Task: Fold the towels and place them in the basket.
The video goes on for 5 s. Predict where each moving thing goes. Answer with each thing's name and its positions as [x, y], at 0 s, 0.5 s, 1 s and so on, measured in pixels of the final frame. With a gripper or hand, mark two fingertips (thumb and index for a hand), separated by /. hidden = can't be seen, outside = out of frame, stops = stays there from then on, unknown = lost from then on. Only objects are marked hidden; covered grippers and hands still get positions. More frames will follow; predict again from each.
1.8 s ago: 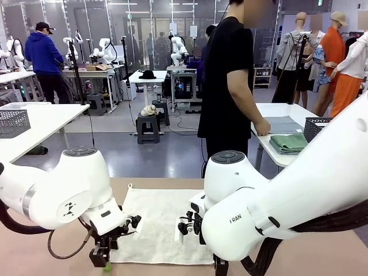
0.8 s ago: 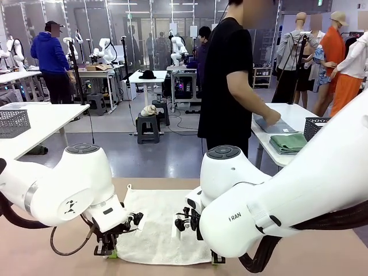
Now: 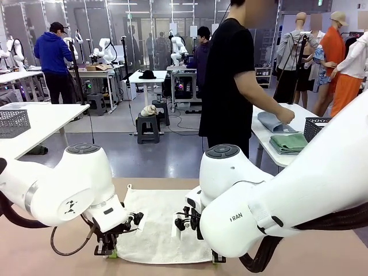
white towel: [165, 227] [165, 221] [165, 216] [163, 211] [163, 207] [164, 205] stops
hand on the left: [294, 117]/[290, 122] [296, 117]/[292, 122] [298, 121]/[295, 126] outside outside outside outside outside [266, 124]/[263, 129] [267, 123]/[264, 129] [270, 122]/[266, 127]
hand on the right: outside outside [267, 112]/[271, 113] outside outside outside outside outside outside [282, 121]/[288, 122] [279, 118]/[283, 120]
robot's left gripper: [114, 258]/[114, 258] [115, 242]/[115, 242] [112, 235]/[113, 234] [115, 212]/[116, 211] [121, 195]/[121, 194] [129, 189]/[129, 189] [132, 189]/[133, 185] [129, 185]/[133, 177] [131, 176]/[135, 166] [106, 165]/[111, 154] [87, 163]/[95, 153]
robot's right gripper: [215, 262]/[216, 263] [216, 247]/[216, 248] [214, 235]/[214, 236] [212, 213]/[212, 214] [209, 196]/[209, 197] [211, 189]/[211, 189] [213, 187]/[213, 190] [213, 180]/[213, 188] [209, 166]/[208, 178] [224, 157]/[217, 168] [235, 164]/[220, 172]

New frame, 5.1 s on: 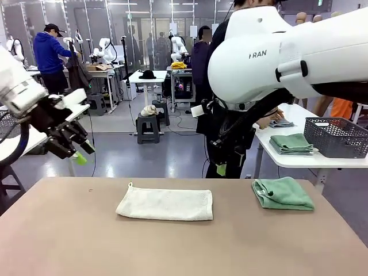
hand on the left: [270, 121]/[266, 127] [281, 120]/[277, 125] [278, 120]/[274, 124] outside [289, 123]/[285, 129] outside outside outside outside outside outside
robot's left gripper: [83, 163]/[92, 153] [65, 164]/[75, 152] [61, 165]/[73, 149] [67, 166]/[78, 150] stops
robot's right gripper: [236, 165]/[221, 173] [236, 164]/[219, 173] [238, 157]/[208, 157] [236, 166]/[206, 162] [236, 166]/[205, 162] [229, 187]/[201, 182] [224, 205]/[198, 201] [219, 205]/[194, 202] [219, 204]/[196, 201] [214, 207]/[198, 205] [208, 207]/[203, 206]

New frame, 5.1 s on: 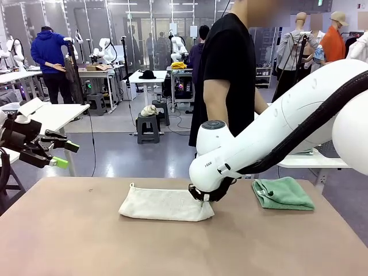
white towel: [166, 205] [175, 205] [189, 206] [185, 204] [175, 206] [172, 206] stops
dark perforated basket: [338, 137] [338, 137] [338, 137] [335, 137] [324, 135] hidden hidden hidden [287, 117] stops
robot's right gripper: [207, 206]/[205, 206] [210, 205]/[209, 205] [229, 200]/[228, 200] [205, 181]/[204, 181] [175, 195]/[174, 196] [166, 195]/[164, 195] [166, 195]/[152, 193] [173, 187]/[150, 183] [198, 180]/[173, 176] [211, 181]/[186, 174] [212, 182]/[187, 175]

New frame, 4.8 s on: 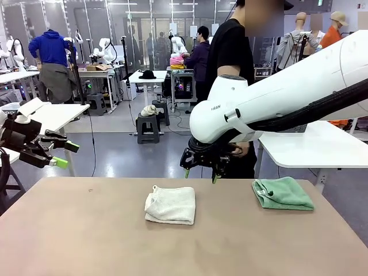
hand on the left: [247, 151]/[241, 156] [250, 151]/[244, 157] [246, 159]/[240, 165] [242, 165]/[236, 171] outside outside outside outside outside outside outside
robot's right gripper: [212, 182]/[187, 176] [212, 182]/[187, 175] [212, 182]/[187, 175] [213, 187]/[188, 181] [210, 199]/[187, 192] [205, 204]/[183, 198] [201, 204]/[181, 198] [195, 204]/[184, 200] [190, 202]/[188, 202] stops

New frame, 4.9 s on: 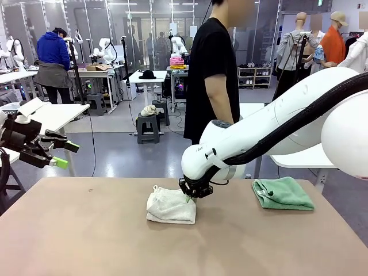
white towel: [171, 205] [201, 191] [231, 178] [250, 164] [264, 161] [266, 163] [266, 168] [267, 172] [279, 178] [282, 184] [283, 186]
hand on the left: outside outside outside [235, 144]/[228, 148] [231, 141]/[225, 145] [229, 141]/[222, 146] [217, 147]/[210, 151] [207, 151]/[201, 155] [193, 157]/[189, 162] [193, 157]/[189, 162] [204, 152]/[201, 156]
hand on the right: outside outside outside outside outside outside [231, 132]/[229, 136] [227, 136]/[226, 140] [223, 141]/[224, 145] [228, 141]/[228, 145] [238, 142]/[238, 146]
robot's right gripper: [190, 202]/[189, 201] [200, 191]/[199, 190] [227, 159]/[226, 159] [247, 142]/[245, 142] [264, 140]/[263, 140] [265, 141]/[263, 141] [265, 149]/[263, 148] [267, 153]/[266, 152] [285, 161]/[284, 161] [289, 172]/[288, 172] [295, 177]/[288, 174]

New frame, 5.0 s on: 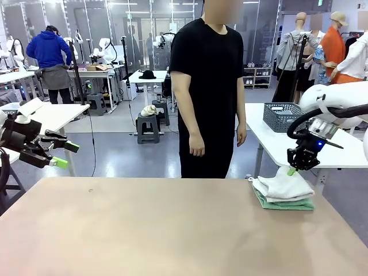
white towel: [283, 186] [283, 187] [283, 188] [283, 188] [283, 188] [283, 188] [283, 188] [279, 185] [271, 173] [260, 131] [270, 109]
light green towel: [283, 194] [283, 194] [283, 194] [283, 194] [283, 194] [283, 194] [283, 194] [279, 194] [273, 183] [267, 138] [272, 118]
hand on the left: [204, 152]/[201, 156] [202, 148]/[199, 153] [200, 146]/[198, 152] [190, 149]/[188, 154] [173, 153]/[172, 158] [166, 157]/[164, 163] [172, 163]/[170, 168] [173, 168]/[171, 173] [169, 173]/[167, 179] [172, 181]/[168, 188] [208, 171]/[203, 177]
hand on the right: [238, 142]/[238, 146] [239, 143]/[238, 147] [238, 143]/[237, 147] [234, 144]/[233, 148] [228, 148]/[228, 152] [241, 156]/[244, 162] [286, 169]/[294, 178] [294, 177]/[306, 183] [277, 171]/[290, 170] [262, 123]/[269, 120] [269, 102]/[273, 101]
robot's right gripper: [295, 177]/[288, 174] [304, 162]/[288, 157] [327, 108]/[304, 104] [353, 73]/[320, 69] stops

